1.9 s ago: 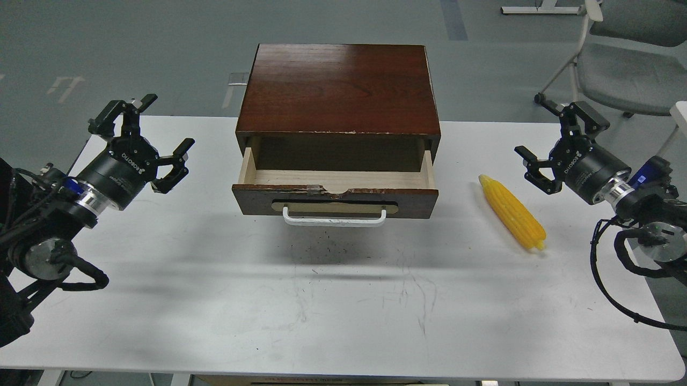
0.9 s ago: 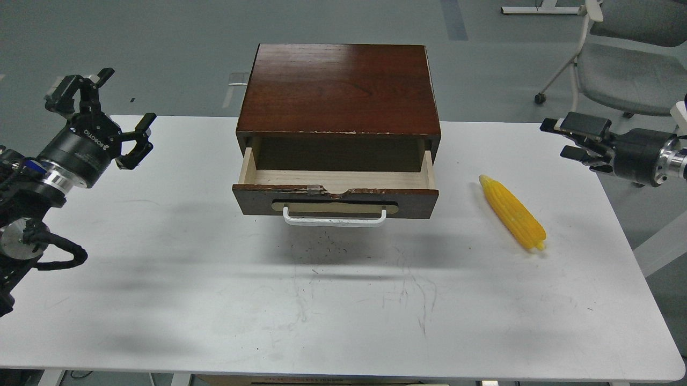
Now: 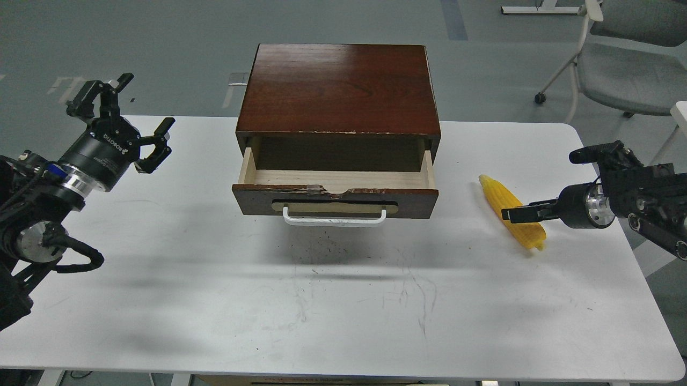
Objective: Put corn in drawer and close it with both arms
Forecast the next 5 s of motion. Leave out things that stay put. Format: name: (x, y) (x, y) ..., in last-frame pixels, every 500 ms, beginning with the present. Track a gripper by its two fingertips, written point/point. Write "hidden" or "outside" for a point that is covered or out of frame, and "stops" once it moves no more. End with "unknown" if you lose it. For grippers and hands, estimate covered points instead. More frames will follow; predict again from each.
yellow corn cob: (513, 213) (516, 212) (511, 94) (399, 114) (315, 133) (327, 151) (339, 169) stops
robot's left gripper: (124, 73)/(164, 113) (126, 74)/(167, 114) (123, 73)/(164, 113) (121, 72)/(162, 112) (120, 70)/(160, 110) (117, 69)/(158, 110) (116, 68)/(157, 109) (106, 66)/(147, 108) (119, 72)/(156, 114) (135, 28)/(157, 74) (321, 126)/(307, 127)
robot's right gripper: (505, 211)/(536, 206) (520, 223)/(522, 223) (516, 113)/(519, 112) (384, 88)/(387, 86) (348, 140)/(349, 135) (347, 174)/(353, 146) (343, 178)/(354, 135) (339, 28)/(374, 22) outside/(512, 44) (552, 95)/(528, 137) (559, 122)/(538, 161)

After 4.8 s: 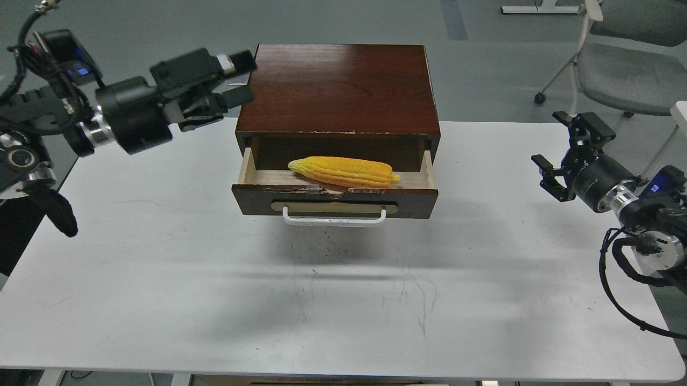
wooden drawer with white handle: (336, 184) (336, 184) (336, 184) (336, 184) (336, 179) (336, 174) (336, 162) (336, 151) stops
robot's left gripper: (249, 52)/(249, 83) (361, 204)/(356, 197) (343, 250)/(343, 250) (325, 235)/(325, 235) (315, 230)/(315, 230) (305, 213)/(305, 213) (305, 198)/(305, 198) (301, 176)/(301, 176) (291, 173)/(291, 173) (288, 170)/(288, 170) (273, 164)/(253, 176)
robot's right gripper: (560, 115)/(538, 154) (558, 124)/(537, 163) (557, 126)/(536, 165) (555, 132)/(534, 170) (554, 134)/(534, 173) (554, 138)/(534, 176) stops

